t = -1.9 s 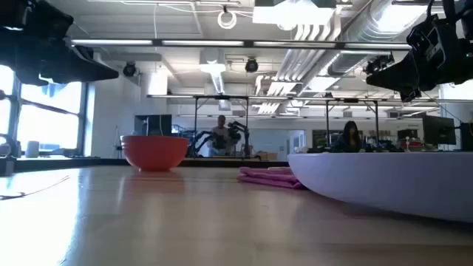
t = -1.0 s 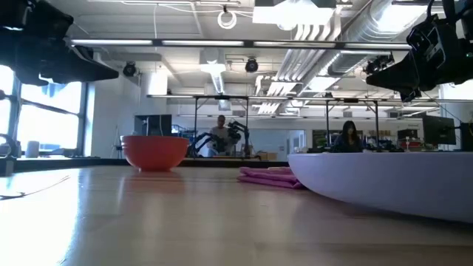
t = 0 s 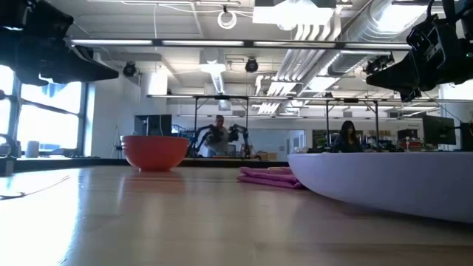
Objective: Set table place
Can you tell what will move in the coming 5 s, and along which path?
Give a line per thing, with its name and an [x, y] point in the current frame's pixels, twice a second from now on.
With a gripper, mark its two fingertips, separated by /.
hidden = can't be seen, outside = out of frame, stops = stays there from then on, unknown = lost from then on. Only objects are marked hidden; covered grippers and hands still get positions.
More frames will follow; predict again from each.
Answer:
robot's left gripper: [119, 76]/[119, 76] [119, 76]/[119, 76] [117, 74]/[117, 74] [124, 71]/[124, 71] [131, 62]/[131, 62] [130, 84]/[130, 84] [154, 117]/[154, 117] [149, 137]/[150, 137] [140, 146]/[140, 146] [139, 151]/[139, 151] [152, 146]/[152, 146]
robot's right gripper: [367, 82]/[367, 82] [367, 82]/[367, 82] [367, 82]/[367, 82] [367, 82]/[367, 82] [363, 63]/[363, 63] [345, 60]/[345, 60] [348, 21]/[350, 27] [339, 33]/[343, 40] [333, 35]/[338, 42] [333, 35]/[338, 42] [331, 41]/[334, 45]

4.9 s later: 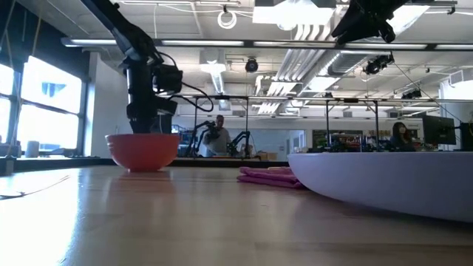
red bowl: [143, 151] [194, 108] [214, 85] [212, 81] [212, 82] [215, 81] [220, 80] [247, 79] [302, 37] [362, 6] [393, 21]
robot's left gripper: [146, 149]/[146, 149] [198, 106]/[198, 106] [214, 73]/[214, 73] [210, 75]/[210, 75] [211, 74]/[211, 74] [215, 72]/[215, 72] [216, 71]/[216, 71] [203, 47]/[203, 48] [191, 36]/[189, 37] stops
robot's right gripper: [332, 38]/[336, 43] [309, 55]/[309, 55] [272, 32]/[272, 32] [245, 45]/[249, 46] [231, 57]/[241, 57] [236, 73]/[245, 73] [241, 74]/[241, 74] [246, 73]/[246, 73] [314, 42]/[314, 42] outside [449, 37]/[449, 37]

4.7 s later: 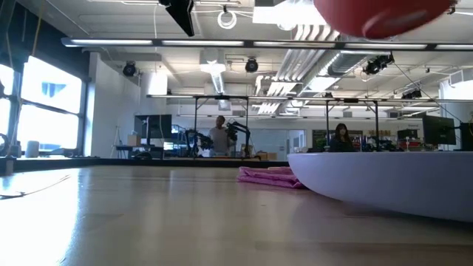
red bowl: [383, 4] [399, 31] [416, 58] [429, 85] [432, 111] [426, 122] [427, 125] [420, 122] [420, 121] [423, 122] [425, 122]
robot's left gripper: [191, 36]/[190, 37] [192, 36]/[190, 36] [192, 36]/[189, 36] [192, 36]/[189, 35] [192, 36]/[190, 35] [191, 36]/[190, 35] [191, 36]/[189, 35] [191, 36]/[189, 35] [191, 36]/[189, 35] [192, 36]/[190, 35] [238, 50]/[237, 50]
robot's right gripper: [414, 9]/[414, 9] [465, 46]/[465, 46] outside [472, 112]/[472, 112] outside [461, 125]/[463, 126] [455, 127]/[456, 128] [434, 129]/[435, 130] [438, 130]/[442, 133] [429, 96]/[438, 105] [408, 58]/[408, 59]

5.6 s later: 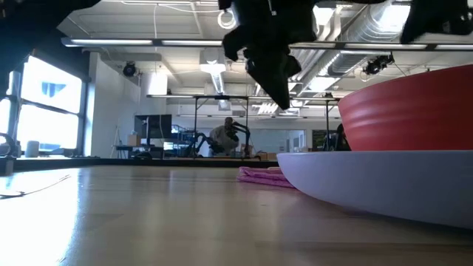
folded pink cloth napkin: [292, 177] [292, 177] [292, 177] [253, 173] [239, 171] [234, 171] [234, 171] [232, 171] [155, 170] [149, 170] [149, 170]
robot's left gripper: [283, 108]/[283, 108] [313, 132]/[313, 132] [311, 172]/[311, 172] [252, 176]/[252, 176] [241, 129]/[241, 129] [222, 93]/[222, 93] [216, 133]/[216, 133] [212, 174]/[212, 174] [132, 171]/[132, 171] [194, 133]/[194, 133] [186, 167]/[186, 167]
robot's right gripper: [403, 41]/[403, 41] outside outside outside outside outside outside stops

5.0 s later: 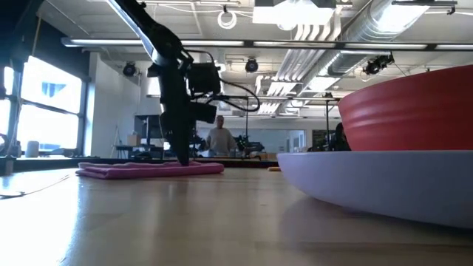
folded pink cloth napkin: [149, 170] [106, 169] [104, 169] [102, 168] [97, 168] stops
robot's left gripper: [186, 167]/[186, 167] [135, 165]/[135, 165] [156, 143]/[156, 143] [138, 160]/[138, 160] [117, 165]/[117, 165] [150, 124]/[150, 124] [171, 62]/[171, 62] [158, 63]/[158, 63] [161, 63]/[161, 63] [170, 58]/[170, 58] [170, 58]/[170, 58]
robot's right gripper: outside outside outside outside outside outside [397, 64]/[397, 64] [394, 63]/[394, 63] outside outside outside

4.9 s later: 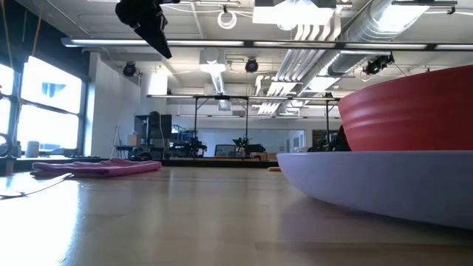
red bowl: [425, 122] [423, 121] [367, 127] [301, 130] [274, 130] stops
pale lavender plate: [397, 185] [394, 183] [355, 183] [307, 181] [278, 180] stops
robot's left gripper: [170, 58]/[170, 58] [170, 58]/[170, 58] [166, 60]/[166, 60] [163, 61]/[163, 61] [160, 62]/[160, 62] [160, 62]/[160, 62] [117, 85]/[117, 85] [139, 93]/[139, 93] [184, 61]/[184, 61] [182, 66]/[182, 66] [181, 66]/[181, 66]
robot's right gripper: outside outside outside [390, 173]/[390, 173] [329, 113]/[329, 113] [281, 123]/[281, 123] [302, 82]/[302, 82] [401, 122]/[401, 122] [446, 102]/[446, 102] outside [459, 225]/[459, 225]

